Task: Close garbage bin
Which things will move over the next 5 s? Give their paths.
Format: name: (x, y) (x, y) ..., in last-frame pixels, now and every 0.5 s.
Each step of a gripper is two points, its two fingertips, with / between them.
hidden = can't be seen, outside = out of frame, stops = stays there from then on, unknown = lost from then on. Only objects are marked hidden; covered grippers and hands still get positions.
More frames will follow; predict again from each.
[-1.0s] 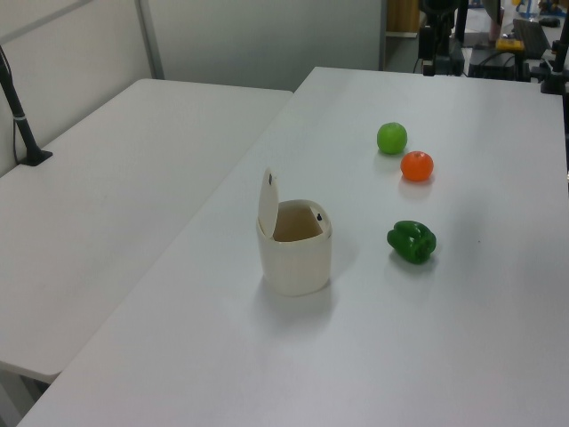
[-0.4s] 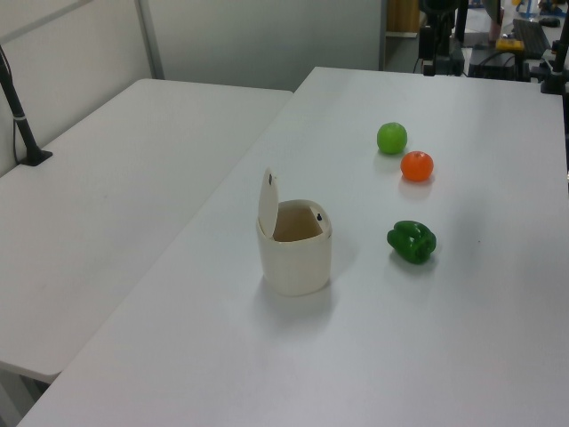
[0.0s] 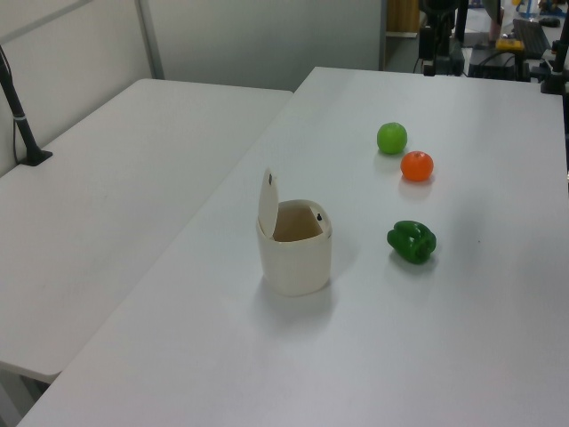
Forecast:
cream bin lid: (269, 203) (269, 203) (269, 203) (269, 203) (269, 203) (269, 203) (269, 203) (269, 203) (276, 206) (286, 212) (292, 218)
gripper: (444, 56)/(431, 75) (438, 70)/(436, 73) (434, 72)/(434, 72) (376, 84)/(376, 84) (317, 106)/(317, 107) (268, 139)/(268, 140) (256, 166)/(256, 166) (260, 175)/(260, 175) (274, 184)/(274, 185) (296, 189)/(296, 190) (307, 204)/(307, 204)

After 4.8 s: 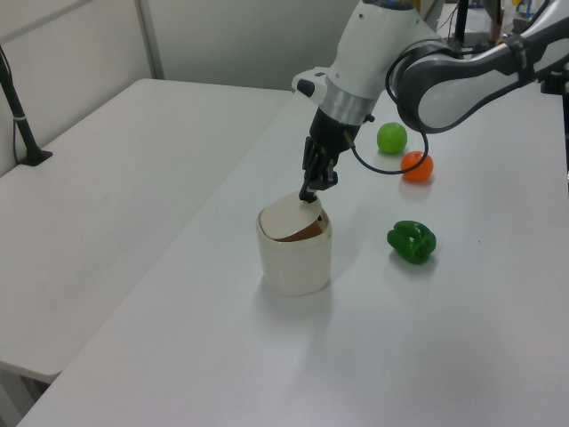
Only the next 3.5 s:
gripper: (304, 198)/(304, 198) (309, 212)/(309, 212) (310, 214)/(310, 214) (310, 207)/(310, 208) (345, 153)/(345, 153) (391, 103)/(391, 104) (428, 73)/(427, 74) (434, 65)/(427, 75)

